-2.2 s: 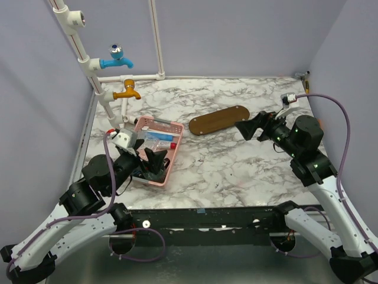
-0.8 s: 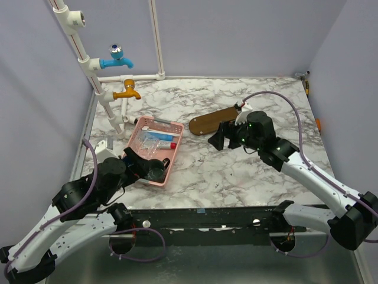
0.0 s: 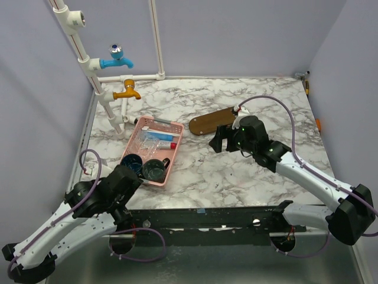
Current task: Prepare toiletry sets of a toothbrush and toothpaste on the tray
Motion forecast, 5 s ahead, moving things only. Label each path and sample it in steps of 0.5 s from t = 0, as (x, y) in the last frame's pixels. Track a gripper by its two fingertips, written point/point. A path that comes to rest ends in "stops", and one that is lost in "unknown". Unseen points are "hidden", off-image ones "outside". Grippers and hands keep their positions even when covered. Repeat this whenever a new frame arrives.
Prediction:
pink plastic basket of toiletries: (152, 150) (152, 150) (152, 150) (153, 150) (155, 149) (161, 150) (167, 151) stops
dark green mug: (155, 170) (155, 170) (155, 170) (155, 170) (155, 169) (159, 169) (163, 170) stops
robot's left gripper: (133, 191)/(141, 181) (134, 188)/(140, 179) (136, 184)/(141, 176) (138, 181)/(141, 178) (140, 178)/(142, 176) (146, 174)/(148, 173) (143, 175)/(150, 171) (139, 174)/(154, 166) (142, 166)/(161, 163) (145, 164)/(164, 163) (146, 164)/(164, 163)
robot's right gripper: (210, 143)/(227, 139) (211, 144)/(228, 141) (213, 147)/(229, 144) (213, 148)/(230, 145) (213, 149)/(229, 147) (214, 148)/(231, 146) (214, 127)/(233, 127) (212, 108)/(231, 110) (206, 101)/(224, 101) (200, 108)/(217, 106) (202, 118)/(217, 113)

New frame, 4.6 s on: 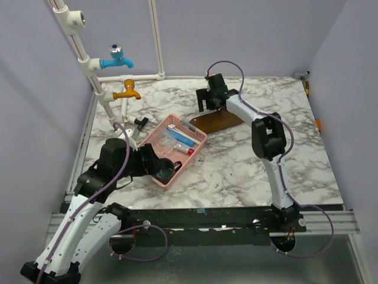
oval wooden tray: (219, 120) (223, 125) (232, 133) (239, 143) (245, 151) (245, 151) (245, 151) (245, 151) (243, 153) (236, 158) (229, 164)
robot's right gripper: (200, 109)/(216, 106) (203, 119)/(218, 114) (209, 126)/(225, 122) (217, 137)/(234, 135) (225, 133)/(243, 133) (239, 120)/(259, 123) (254, 120)/(273, 126) (255, 125)/(272, 130) (254, 130)/(271, 135) (249, 139)/(266, 143) (241, 148)/(258, 149)

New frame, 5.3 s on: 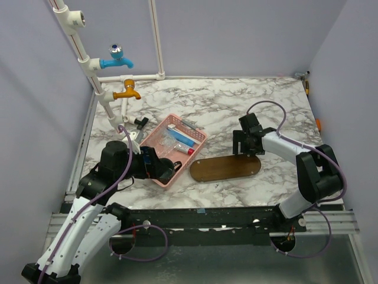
oval wooden tray: (226, 168) (224, 170) (224, 170) (224, 170) (224, 173) (223, 177) (222, 180) stops
robot's right gripper: (237, 153)/(254, 153) (231, 151)/(248, 151) (212, 151)/(229, 149) (213, 156)/(230, 155) (212, 158)/(230, 159) (210, 163)/(228, 163) (208, 166)/(226, 166) (203, 150)/(222, 148) (194, 127)/(211, 121) (187, 129)/(199, 122) (184, 128)/(191, 123)

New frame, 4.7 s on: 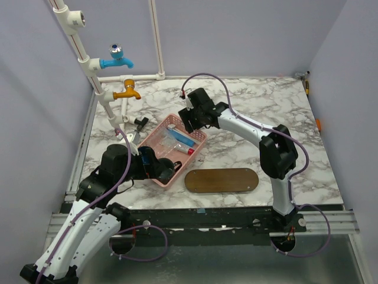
pink plastic basket of toiletries: (169, 151) (169, 151) (169, 150) (173, 144) (185, 136) (200, 134) (210, 133) (212, 132) stops
dark green mug: (164, 170) (164, 170) (163, 169) (164, 160) (168, 147) (181, 142) (191, 141) (193, 140) stops
robot's right gripper: (186, 129)/(197, 123) (184, 128)/(191, 124) (187, 128)/(189, 127) (198, 126)/(200, 125) (214, 125)/(216, 125) (230, 128)/(232, 128) (242, 128)/(243, 128) (242, 126)/(247, 126) (240, 116)/(251, 115) (222, 113)/(233, 112) (197, 129)/(207, 124)

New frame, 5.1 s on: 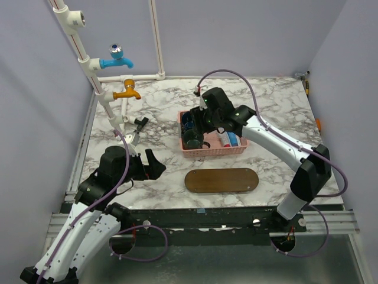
dark green mug: (194, 140) (194, 140) (194, 140) (194, 140) (194, 141) (197, 142) (211, 149) (225, 156) (236, 164) (236, 165) (224, 173)
robot's right gripper: (193, 131)/(203, 126) (185, 142)/(192, 138) (182, 146)/(188, 142) (185, 149)/(189, 146) (186, 146)/(186, 146) (186, 141)/(186, 141) (197, 139)/(197, 139) (218, 155)/(218, 155) (230, 165)/(230, 165) (231, 167)/(231, 167) (219, 174)/(219, 174)

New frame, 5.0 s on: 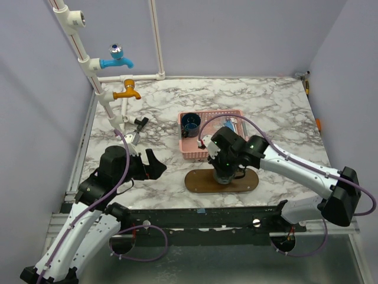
oval wooden tray: (221, 180) (221, 180) (221, 180) (221, 180) (221, 180) (221, 180) (221, 180) (221, 180) (220, 183) (213, 183) (207, 184)
dark green mug: (224, 173) (231, 169) (234, 170) (234, 170) (234, 170) (233, 170) (233, 170) (233, 170) (233, 171) (232, 172) (233, 175)
robot's left gripper: (148, 166)/(166, 167) (157, 170)/(173, 170) (170, 181)/(183, 178) (177, 182)/(190, 180) (177, 183)/(189, 183) (176, 184)/(188, 183) (175, 182)/(187, 182) (173, 180)/(185, 180) (171, 179)/(182, 178) (164, 180)/(176, 179) (157, 183)/(169, 182)
robot's right gripper: (219, 174)/(219, 174) (224, 167)/(224, 167) (227, 167)/(227, 167) (228, 168)/(228, 168) (229, 167)/(229, 167) (228, 168)/(228, 168) (228, 168)/(228, 168) (228, 168)/(228, 168) (227, 168)/(227, 168) (227, 169)/(227, 169) (227, 172)/(227, 172)

